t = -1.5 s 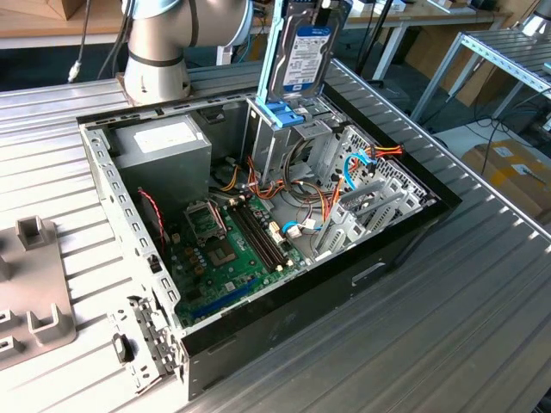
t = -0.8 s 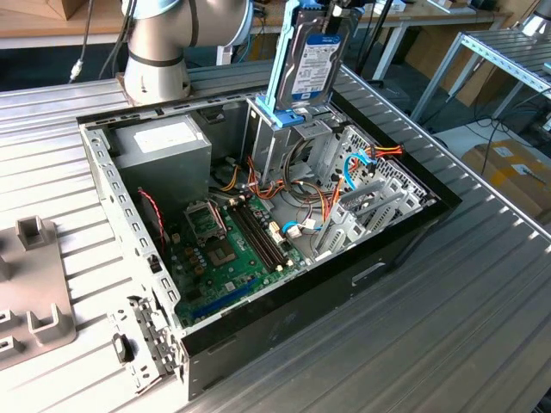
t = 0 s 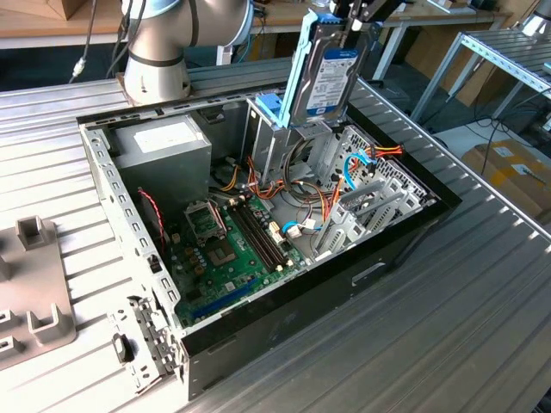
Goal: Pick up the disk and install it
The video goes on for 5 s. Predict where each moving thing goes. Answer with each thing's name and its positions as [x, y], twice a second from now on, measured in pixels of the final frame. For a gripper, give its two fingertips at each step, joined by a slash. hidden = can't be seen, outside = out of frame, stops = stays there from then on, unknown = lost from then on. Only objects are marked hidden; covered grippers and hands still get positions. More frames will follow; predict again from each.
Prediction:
hard disk in blue caddy: [326, 71] [334, 78] [342, 86] [350, 93] [358, 100] [366, 108] [372, 114] [378, 120] [384, 126] [392, 127] [395, 129]
gripper: [335, 36]/[346, 46] [342, 42]/[354, 52] [353, 50]/[366, 61] [361, 57]/[374, 67] [371, 64]/[384, 75] [380, 72]/[395, 83] [389, 79]/[404, 90] [400, 87]/[415, 99] [403, 90]/[419, 102] [408, 89]/[424, 101] [413, 90]/[429, 102]

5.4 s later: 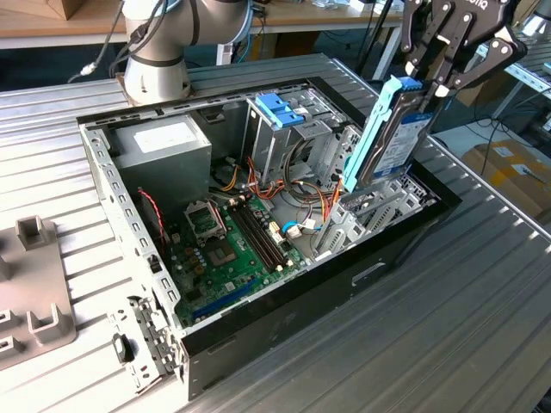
hard disk in blue caddy: [394, 132] [393, 136] [393, 141] [392, 147] [391, 148] [391, 149] [391, 150] [391, 150] [391, 151] stops
gripper: [411, 96]/[426, 108] [409, 101]/[424, 113] [410, 104]/[426, 115] [408, 112]/[424, 123] [409, 114]/[424, 125] [409, 114]/[424, 125] [409, 115]/[424, 126] [408, 115]/[423, 127] [408, 116]/[423, 127] stops

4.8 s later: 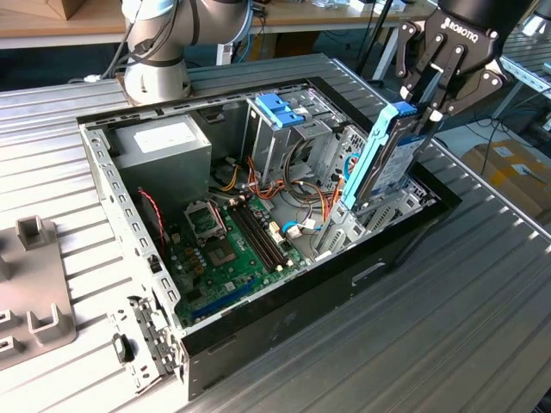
hard disk in blue caddy: [390, 153] [388, 155] [385, 161] [382, 168] [379, 174] [376, 178] [376, 180] [374, 185] [370, 192] [367, 197] [365, 200]
gripper: [407, 117]/[421, 129] [404, 121]/[419, 133] [401, 128]/[415, 140] [397, 135]/[411, 146] [393, 141]/[406, 153] [389, 148]/[402, 160] [389, 149]/[402, 160] [386, 154]/[399, 166] [381, 161]/[394, 173] [378, 168]/[390, 180] [376, 172]/[387, 183]

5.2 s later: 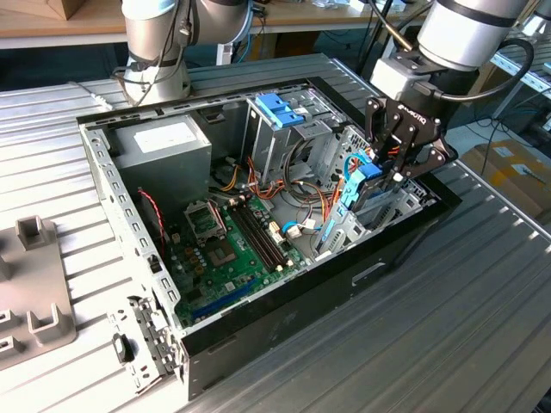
hard disk in blue caddy: [364, 201] [361, 207] [354, 220] stops

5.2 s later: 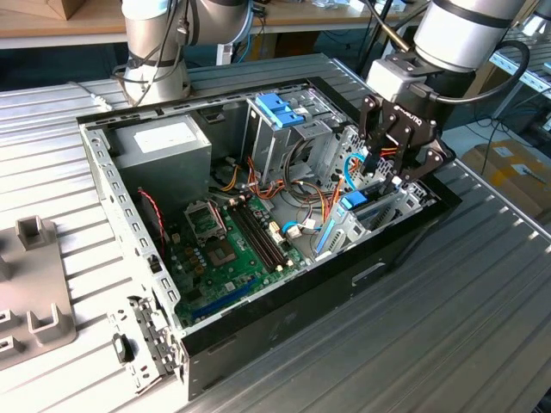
gripper: [370, 170]/[388, 187] [370, 169]/[388, 187] [372, 167]/[390, 185] [370, 165]/[388, 182] [367, 161]/[385, 178] [368, 159]/[386, 177] [370, 158]/[388, 175] [373, 156]/[392, 173] [375, 156]/[393, 173] [374, 159]/[392, 176] [373, 160]/[391, 177]

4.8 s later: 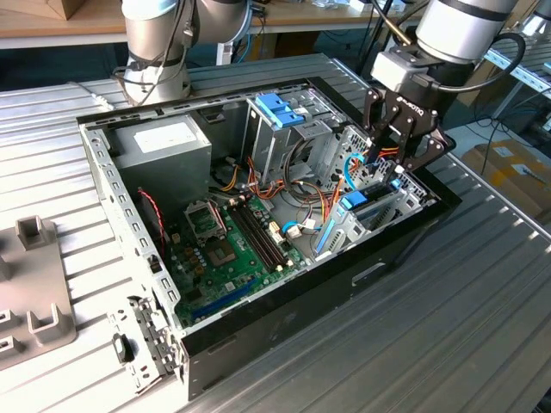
gripper: [373, 160]/[391, 177] [373, 161]/[390, 176] [380, 168]/[382, 171] [379, 168]/[382, 171] [380, 168]/[383, 171] [379, 169]/[382, 172] [376, 172]/[379, 174] stops

